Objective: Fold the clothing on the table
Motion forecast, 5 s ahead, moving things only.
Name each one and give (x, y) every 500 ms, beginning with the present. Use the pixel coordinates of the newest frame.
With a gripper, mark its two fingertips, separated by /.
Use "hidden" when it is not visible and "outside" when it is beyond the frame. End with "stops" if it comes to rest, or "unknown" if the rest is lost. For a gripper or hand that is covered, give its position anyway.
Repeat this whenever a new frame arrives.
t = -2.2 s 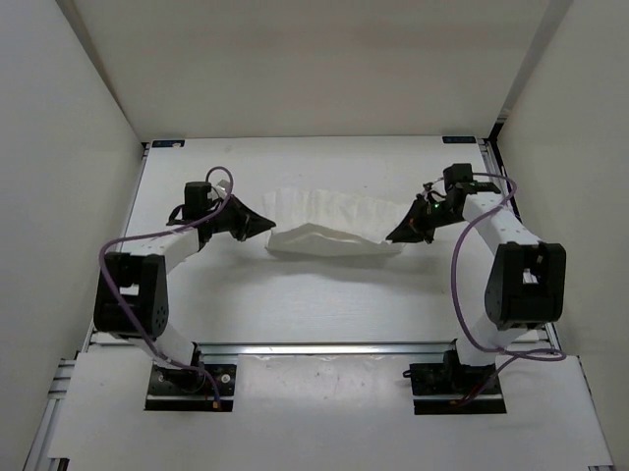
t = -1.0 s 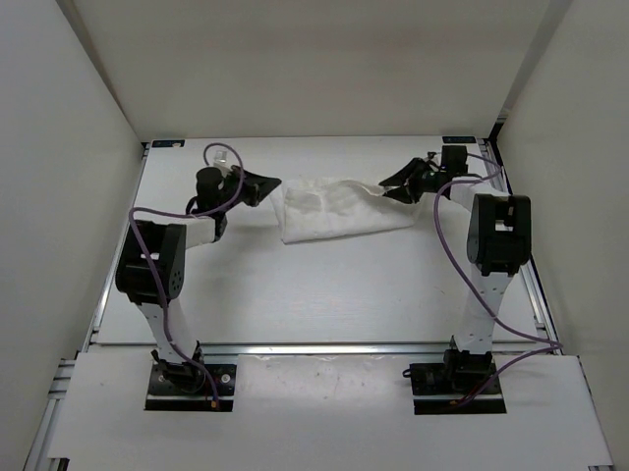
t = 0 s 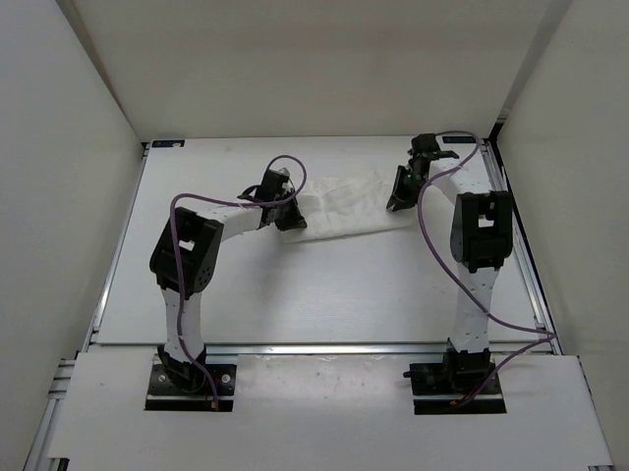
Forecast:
white skirt: (345, 208) (326, 248) (323, 266) (323, 266) (323, 266) (324, 266) (324, 267) (330, 268) (344, 272) (345, 275) (345, 277)
robot's left gripper: (305, 224)/(305, 224) (278, 259)/(278, 259) (268, 253)/(268, 253) (239, 231)/(239, 231) (249, 239)/(249, 239) (255, 243)/(255, 243) (256, 245)/(256, 245) (255, 246)/(255, 246) (255, 247)/(255, 247) (255, 248)/(255, 248) (257, 252)/(257, 252)
robot's right gripper: (388, 207)/(393, 209) (378, 272)/(383, 273) (373, 224)/(388, 225) (350, 233)/(364, 231) (352, 234)/(367, 233) (348, 228)/(363, 227) (349, 229)/(361, 227) (367, 241)/(367, 241) (390, 245)/(390, 245) (400, 260)/(400, 260) (402, 237)/(409, 238)

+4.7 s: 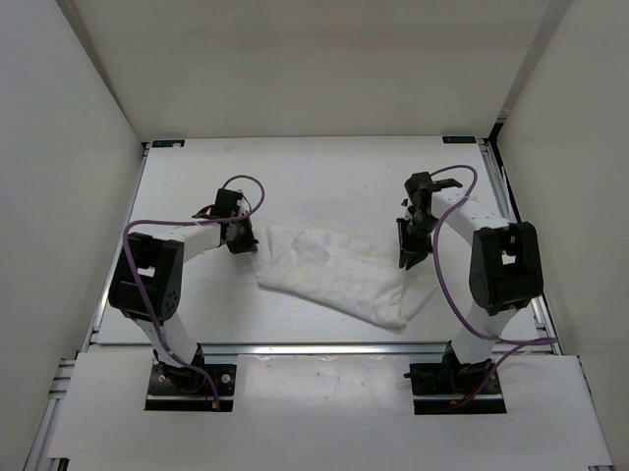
white skirt: (345, 276) (345, 278) (344, 278) (343, 278) (336, 270) (329, 263) (326, 263) (325, 263) (329, 261) (340, 258) (341, 252)
robot's left gripper: (256, 249)/(256, 249) (256, 254)/(256, 254) (268, 228)/(268, 228) (303, 259)/(303, 259) (289, 268)/(289, 268) (281, 266)/(281, 266) (279, 267)/(279, 267) (280, 267)/(280, 267) (253, 221)/(253, 221) (257, 260)/(257, 260) (292, 263)/(292, 263)
robot's right gripper: (401, 267)/(406, 268) (381, 232)/(387, 232) (384, 291)/(389, 292) (386, 296)/(390, 297) (378, 274)/(382, 275) (382, 240)/(396, 244) (391, 263)/(409, 277) (371, 267)/(371, 267) (387, 266)/(387, 266) (396, 263)/(396, 263) (396, 223)/(396, 223)

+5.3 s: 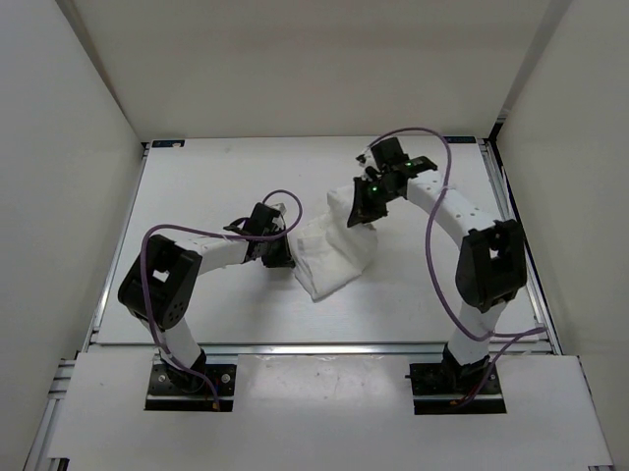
white skirt: (335, 247) (322, 259) (313, 262) (304, 264) (301, 263) (307, 259) (305, 261) (313, 263) stops
robot's left gripper: (294, 264)/(294, 264) (289, 266)/(289, 266) (284, 265)/(284, 265) (254, 244)/(254, 244) (277, 221)/(277, 221) (283, 239)/(283, 239) (283, 238)/(283, 238) (280, 250)/(280, 250) (263, 257)/(263, 257) (241, 274)/(249, 269) (229, 277)/(251, 266)
robot's right gripper: (350, 224)/(350, 224) (316, 248)/(316, 248) (296, 265)/(303, 265) (319, 229)/(322, 230) (318, 247)/(320, 248) (353, 248)/(356, 250) (319, 228)/(322, 229) (329, 258)/(331, 259) (351, 202)/(358, 206) (389, 247)/(395, 255) (392, 234)/(397, 241)

